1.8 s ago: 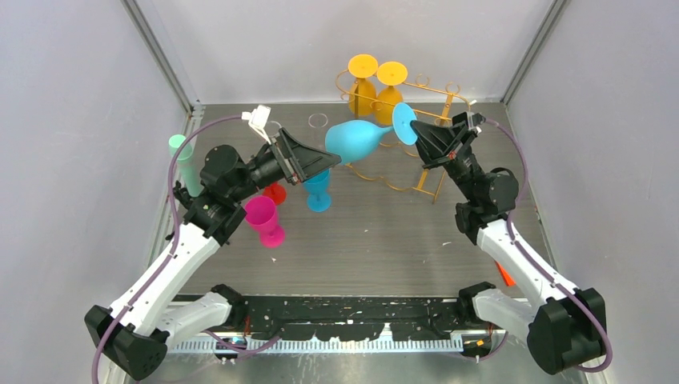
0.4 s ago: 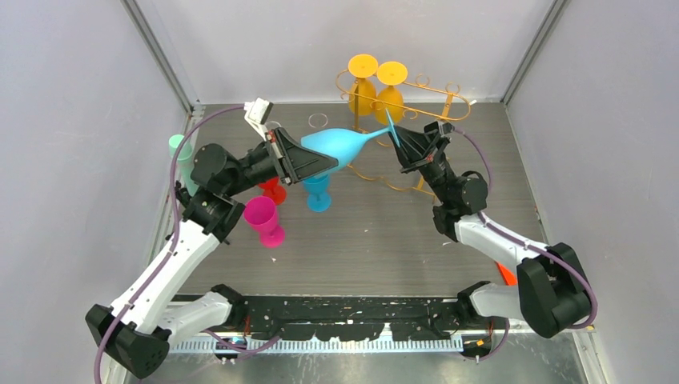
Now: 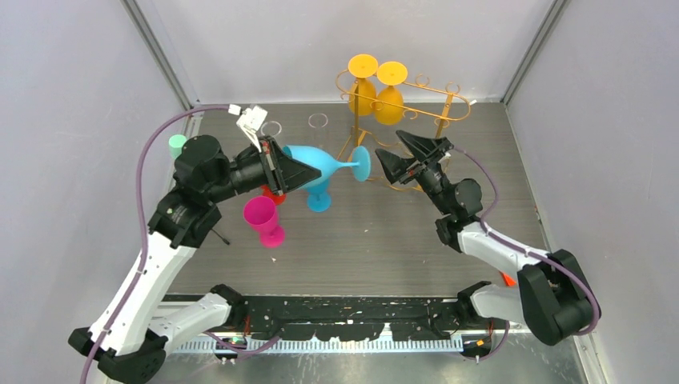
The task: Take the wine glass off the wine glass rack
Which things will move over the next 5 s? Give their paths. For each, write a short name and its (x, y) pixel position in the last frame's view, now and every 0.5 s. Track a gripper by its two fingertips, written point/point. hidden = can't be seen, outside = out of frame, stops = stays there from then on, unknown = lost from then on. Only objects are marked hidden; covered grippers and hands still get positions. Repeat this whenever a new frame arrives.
blue wine glass: (318, 167) (314, 198) (311, 223) stops
robot's left gripper: (320, 171)/(320, 171) (306, 219)/(306, 219) (324, 228)/(325, 229) (318, 221)/(330, 228) (302, 188)/(332, 205) (282, 183)/(314, 200) (285, 185)/(317, 200) (283, 185)/(315, 200) stops
robot's right gripper: (397, 132)/(377, 148) (402, 152)/(402, 170) (405, 167)/(411, 185) (406, 168)/(413, 185) (407, 143)/(417, 159) (393, 81)/(406, 94) (398, 72)/(408, 83) (402, 68)/(409, 78) (395, 68)/(399, 76) (398, 70)/(398, 70) (403, 66)/(403, 66)

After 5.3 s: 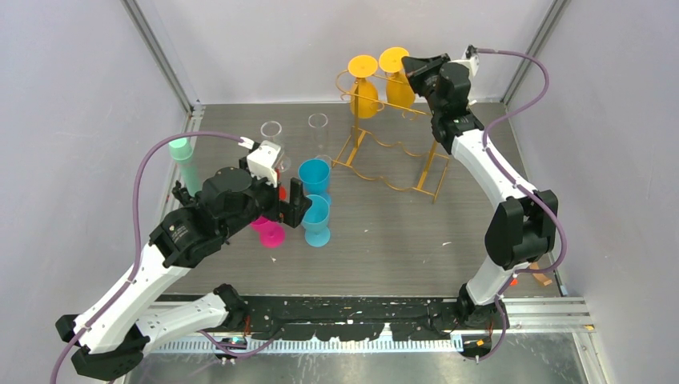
yellow wine glass: (399, 80) (405, 56) (402, 31) (390, 94) (383, 130) (363, 139) (352, 142) (345, 157) (335, 181) (345, 203) (350, 215)
robot's left gripper: (278, 185)/(311, 200) (278, 185)/(311, 200) (283, 186)/(315, 199) (310, 172)/(336, 177) (339, 146)/(340, 129) (339, 146)/(337, 132) (335, 143)/(334, 139) (333, 145)/(333, 145) (323, 178)/(323, 178) (350, 209)/(351, 209) (362, 221)/(362, 221)
robot's right gripper: (404, 60)/(404, 60) (414, 44)/(414, 44) (422, 24)/(422, 24) (429, 82)/(429, 82) (427, 119)/(427, 119) (403, 122)/(403, 122) (403, 126)/(402, 126) (406, 127)/(389, 138) (404, 141)/(393, 157) (423, 162)/(428, 177) (430, 171)/(438, 186)

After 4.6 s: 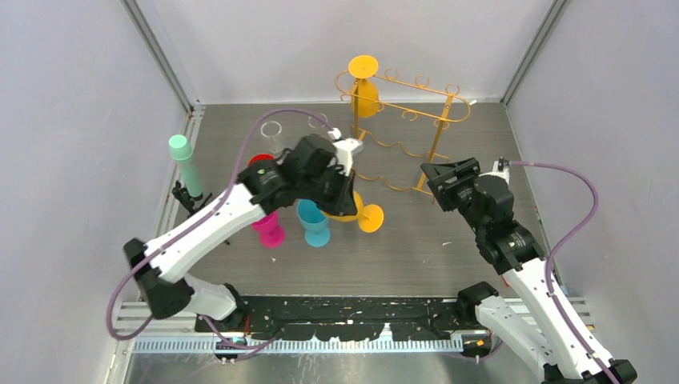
robot's left gripper: (355, 211)/(355, 211) (362, 223)/(362, 223) (359, 223)/(364, 226) (353, 201)/(376, 215) (297, 174)/(332, 190) (279, 174)/(315, 187) (277, 176)/(313, 191) stops
robot's right gripper: (424, 165)/(430, 181) (430, 171)/(439, 186) (433, 173)/(442, 188) (435, 169)/(444, 184) (415, 116)/(425, 128) (381, 65)/(391, 76) (366, 68)/(374, 76) (362, 68)/(368, 76) (364, 72)/(364, 72) (367, 70)/(369, 75) (372, 73)/(374, 76)

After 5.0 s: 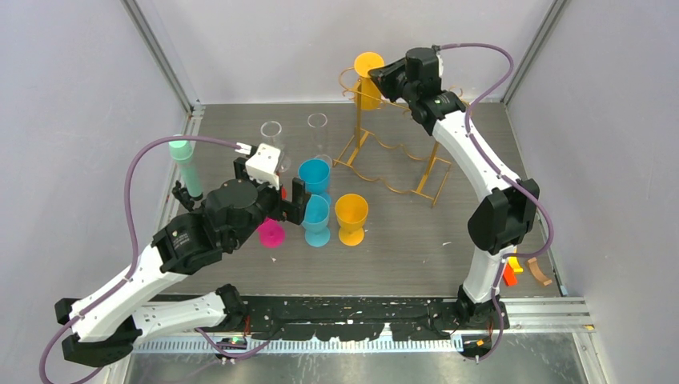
yellow wine glass: (369, 82) (370, 71) (372, 58) (378, 40) (398, 34) (404, 94) (384, 113) (373, 112) (361, 120) (351, 129) (344, 143)
robot's left gripper: (273, 178)/(310, 192) (273, 178)/(309, 192) (272, 178)/(309, 192) (274, 180)/(310, 194) (295, 178)/(329, 189) (329, 147)/(345, 142) (353, 126)/(351, 114) (347, 121)/(344, 115) (344, 126)/(342, 122) (343, 131)/(343, 131) (335, 148)/(335, 148)
robot's right gripper: (372, 73)/(374, 77) (373, 66)/(374, 67) (373, 51)/(374, 52) (374, 42)/(374, 43) (405, 38)/(405, 38) (426, 108)/(426, 109) (413, 122)/(413, 122) (418, 119)/(417, 119) (411, 121)/(410, 121) (405, 124)/(403, 125) (407, 126)/(393, 140)

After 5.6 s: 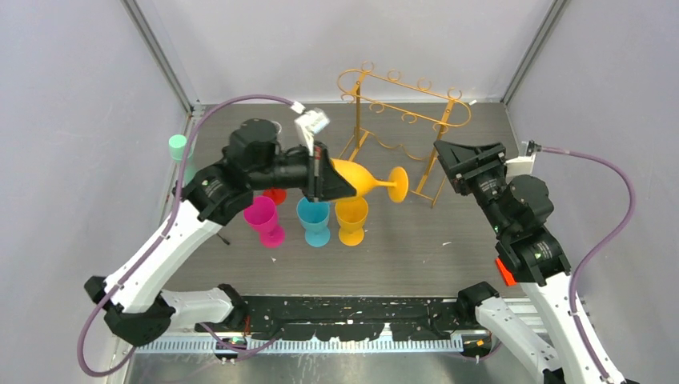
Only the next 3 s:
yellow wine glass: (359, 180) (373, 205) (382, 218) (386, 221) stops
robot's left gripper: (355, 190)/(355, 190) (384, 217)/(385, 217) (391, 233)/(392, 234) (390, 229)/(395, 233) (380, 204)/(405, 228) (321, 175)/(355, 197) (221, 168)/(262, 184)
robot's right gripper: (436, 142)/(439, 154) (464, 156)/(471, 169) (467, 160)/(475, 173) (475, 166)/(483, 179) (476, 166)/(484, 179) (476, 159)/(495, 183) (497, 158)/(520, 184)

